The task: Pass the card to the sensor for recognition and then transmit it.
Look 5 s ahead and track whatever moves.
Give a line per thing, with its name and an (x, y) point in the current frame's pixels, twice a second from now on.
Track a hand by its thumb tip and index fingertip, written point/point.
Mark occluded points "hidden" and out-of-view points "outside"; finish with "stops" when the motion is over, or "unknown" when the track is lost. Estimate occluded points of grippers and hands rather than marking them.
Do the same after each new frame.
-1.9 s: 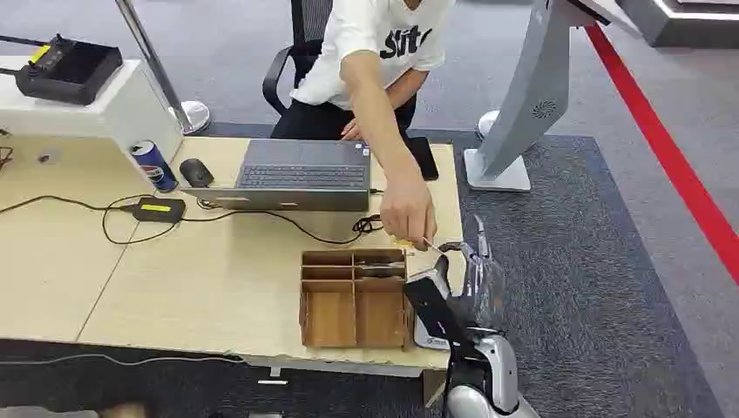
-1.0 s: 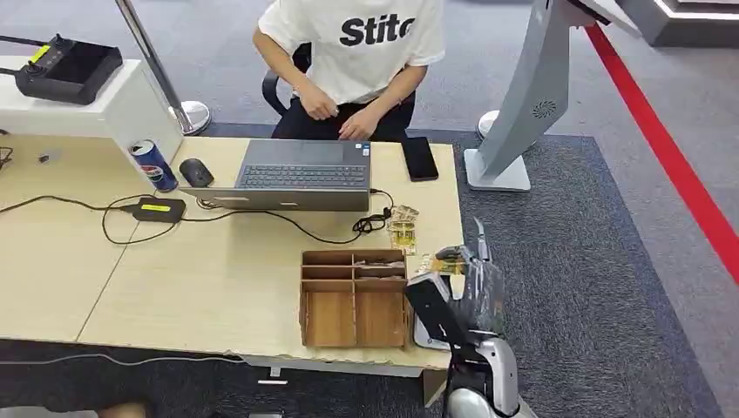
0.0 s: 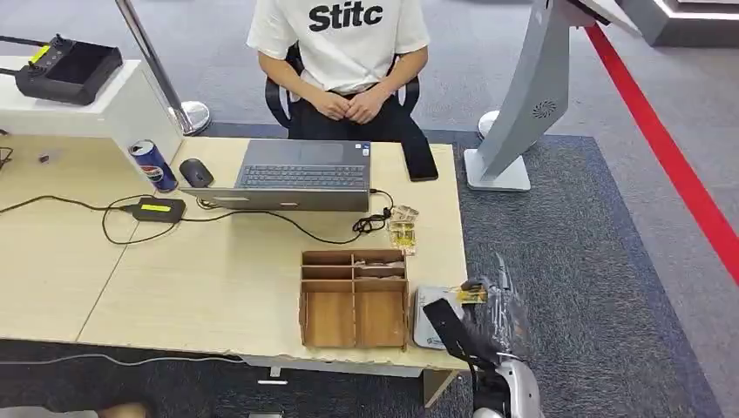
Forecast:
yellow printed card: (468, 294) (468, 304) (465, 314) (458, 324) (454, 327) (453, 328) (453, 328) (453, 320) (430, 285) (396, 251) (366, 220)
robot hand: (466, 298)/(462, 286) (467, 307)/(463, 295) (466, 316)/(461, 306) (459, 326)/(454, 315) (456, 329)/(450, 319) (455, 330)/(449, 319) (455, 330)/(449, 318) (455, 323)/(449, 311) (433, 290)/(426, 274) (401, 258)/(393, 239) (371, 228)/(363, 207)
human hand on the left: (348, 107)/(343, 115) (376, 108)/(372, 117) (396, 107)/(393, 116) (391, 107)/(388, 116) (369, 115)/(365, 123) (356, 114)/(353, 122) (370, 112)/(367, 121) (386, 109)/(382, 118) (379, 114)/(373, 122) (345, 106)/(339, 118) (333, 122)/(325, 134)
human hand on the right: (351, 105)/(348, 114) (378, 101)/(379, 111) (399, 94)/(403, 105) (394, 97)/(397, 107) (373, 109)/(371, 120) (361, 111)/(359, 122) (373, 107)/(374, 118) (387, 102)/(388, 112) (380, 106)/(379, 116) (361, 112)/(359, 125) (371, 116)/(369, 129)

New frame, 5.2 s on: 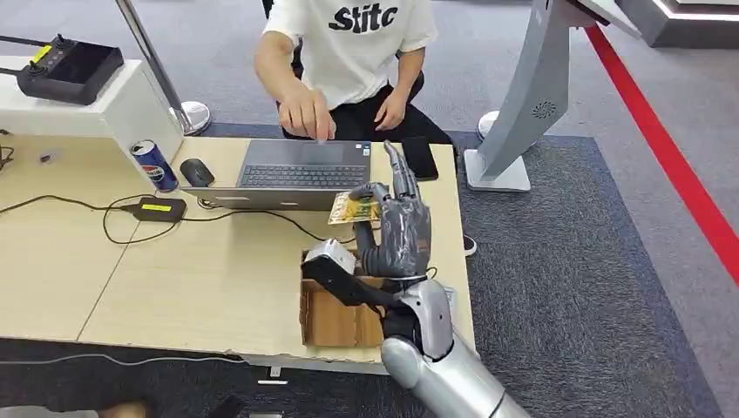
yellow printed card: (354, 208) (346, 201) (338, 193) (361, 119) hidden hidden hidden hidden hidden hidden hidden
robot hand: (359, 216)/(351, 195) (352, 209)/(342, 186) (341, 207)/(340, 173) (325, 214)/(353, 146) (331, 229)/(363, 153) (343, 246)/(371, 170) (352, 258)/(377, 183) (356, 263)/(381, 189) (349, 275)/(368, 202) (343, 285)/(357, 214) (337, 294)/(346, 225)
human hand on the left: (331, 132)/(322, 142) (336, 185)/(322, 200) (330, 178)/(315, 190) (351, 114)/(344, 122) (348, 102)/(342, 109) (337, 108)/(331, 115) (334, 111)/(328, 119) (342, 113)/(337, 121) (336, 121)/(330, 129) stops
human hand on the right: (378, 118)/(376, 129) (391, 115)/(390, 126) (386, 116)/(384, 128) (382, 103)/(377, 119) (365, 104)/(359, 119) (345, 111)/(340, 121) (335, 116)/(330, 124) (341, 119)/(335, 128) stops

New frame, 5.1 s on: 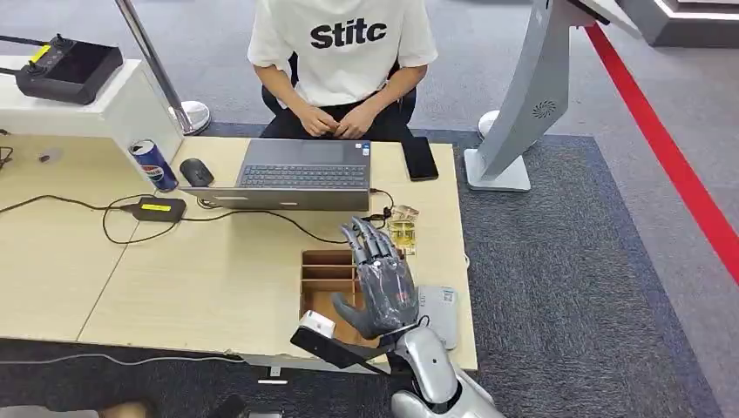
robot hand: (336, 296)/(344, 227) (337, 298)/(343, 229) (337, 298)/(344, 230) (340, 297)/(346, 230) (346, 297)/(351, 234) (352, 297)/(356, 237) (356, 297)/(360, 241) (358, 296)/(362, 245) (360, 296)/(364, 250) (359, 292)/(361, 249) (357, 288)/(356, 247)

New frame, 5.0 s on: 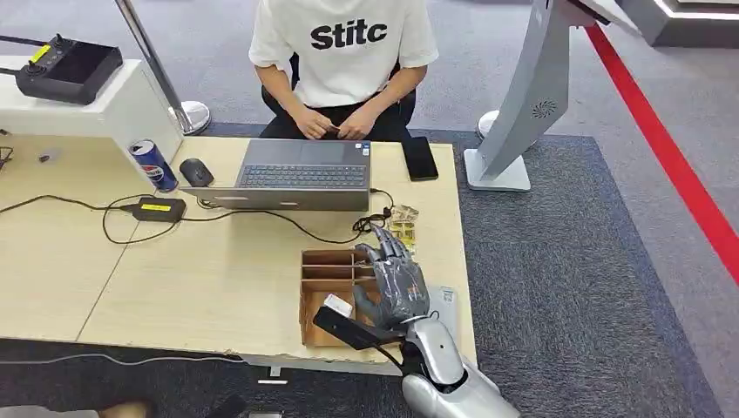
yellow printed card: (379, 266) (379, 266) (379, 266) (379, 266) (379, 266) (379, 266) (382, 271) (383, 273) (388, 270) (427, 247) (439, 236)
robot hand: (357, 288)/(356, 247) (358, 290)/(358, 246) (361, 286)/(361, 247) (363, 285)/(363, 250) (365, 284)/(365, 253) (370, 283)/(369, 257) (375, 278)/(370, 265) (377, 278)/(373, 268) (394, 277)/(387, 262) (434, 260)/(430, 243) (446, 251)/(444, 234)

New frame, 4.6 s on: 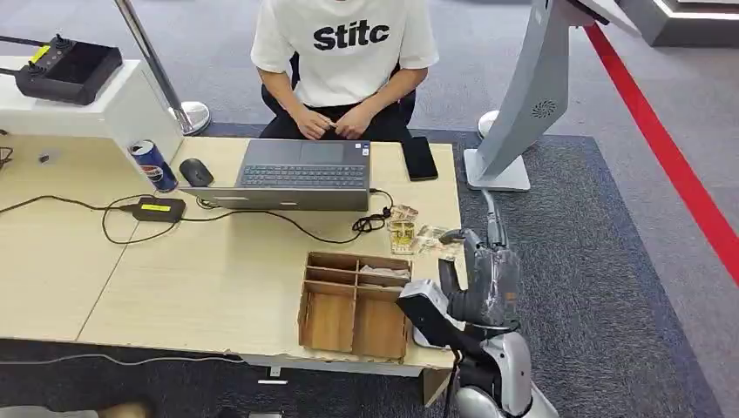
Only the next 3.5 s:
yellow printed card: (436, 241) (440, 234) (393, 203) (365, 192) (337, 192) (327, 171) (330, 137) (333, 110)
robot hand: (443, 255)/(440, 239) (447, 249)/(445, 233) (402, 217)/(400, 200) (373, 206)/(368, 187) (347, 206)/(340, 187) (340, 210)/(348, 178) (347, 216)/(381, 162) (352, 221)/(406, 150)
human hand on the left: (333, 122)/(326, 132) (331, 120)/(324, 129) (328, 89)/(334, 89) (342, 129)/(331, 143) (329, 157)/(313, 170) (323, 152)/(309, 165) (323, 125)/(315, 137) (323, 104)/(320, 114)

